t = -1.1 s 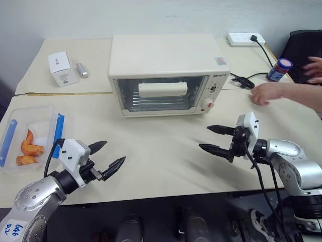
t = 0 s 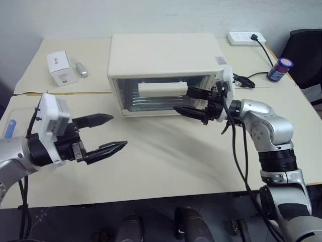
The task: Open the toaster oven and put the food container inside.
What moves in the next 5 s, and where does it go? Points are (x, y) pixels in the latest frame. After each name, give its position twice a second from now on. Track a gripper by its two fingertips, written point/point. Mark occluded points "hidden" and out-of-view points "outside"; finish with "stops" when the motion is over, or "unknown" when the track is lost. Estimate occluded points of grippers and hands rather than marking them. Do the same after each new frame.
glass toaster oven door with white handle: (160, 95) (158, 106) (162, 114) (165, 126) (166, 134) (166, 134) (167, 134) (166, 135) (164, 135) (165, 135) (167, 134)
clear food container with blue clips: (31, 138) (26, 141) (28, 139) (34, 136) (37, 134) (38, 134) (39, 133) (36, 136) (45, 141) (99, 133) (147, 127)
chicken wing: hidden (26, 148) hidden hidden (36, 141) (37, 141) (37, 140) (36, 142) (51, 146) (91, 148) (131, 136)
chicken drumstick: hidden (22, 163) hidden hidden (32, 157) (33, 156) (34, 155) (30, 158) (32, 157) (80, 133) (126, 123)
left gripper: (114, 117)/(128, 142) (106, 85)/(115, 98) (126, 93)/(127, 97) (136, 121)/(137, 124) (108, 142)/(110, 144) (27, 149)/(31, 152) (15, 156)/(18, 159) (25, 162)/(27, 166) (27, 160)/(28, 163) (72, 130)/(72, 133) (121, 117)/(121, 120)
right gripper: (180, 91)/(174, 108) (179, 107)/(172, 130) (181, 119)/(173, 140) (196, 120)/(191, 144) (200, 116)/(200, 141) (180, 111)/(185, 135) (174, 110)/(179, 134) (178, 108)/(180, 132) (186, 109)/(186, 133) (199, 115)/(199, 137) (210, 119)/(206, 141)

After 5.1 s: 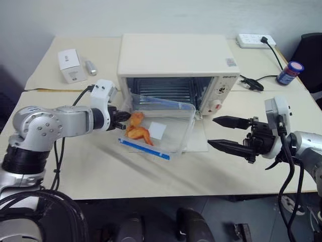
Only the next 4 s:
glass toaster oven door with white handle: (168, 134) (168, 134) (166, 134) (167, 134) (167, 134) (165, 135) (163, 135) (164, 134) (164, 102)
clear food container with blue clips: (157, 126) (156, 132) (156, 136) (157, 129) (161, 112) (162, 97) (160, 91) (161, 91) (163, 91)
chicken wing: (139, 134) (138, 136) (137, 138) (140, 134) (148, 121) (153, 104) (152, 94) (153, 94) (155, 94)
chicken drumstick: (135, 120) (138, 123) (138, 124) (138, 122) (140, 113) (141, 98) (139, 90) (141, 90) (142, 89)
left gripper: (131, 114)/(130, 117) (126, 98)/(127, 101) (119, 114)/(120, 117) (123, 149)/(123, 152) (136, 132)/(136, 134) (139, 113)/(140, 115) (119, 107)/(122, 116) (113, 103)/(116, 128) (103, 98)/(109, 124)
right gripper: (212, 119)/(207, 141) (213, 125)/(209, 145) (199, 149)/(197, 163) (178, 167)/(177, 172) (174, 136)/(173, 140) (174, 116)/(173, 119) (191, 137)/(190, 141) (194, 148)/(193, 151) (223, 112)/(218, 120)

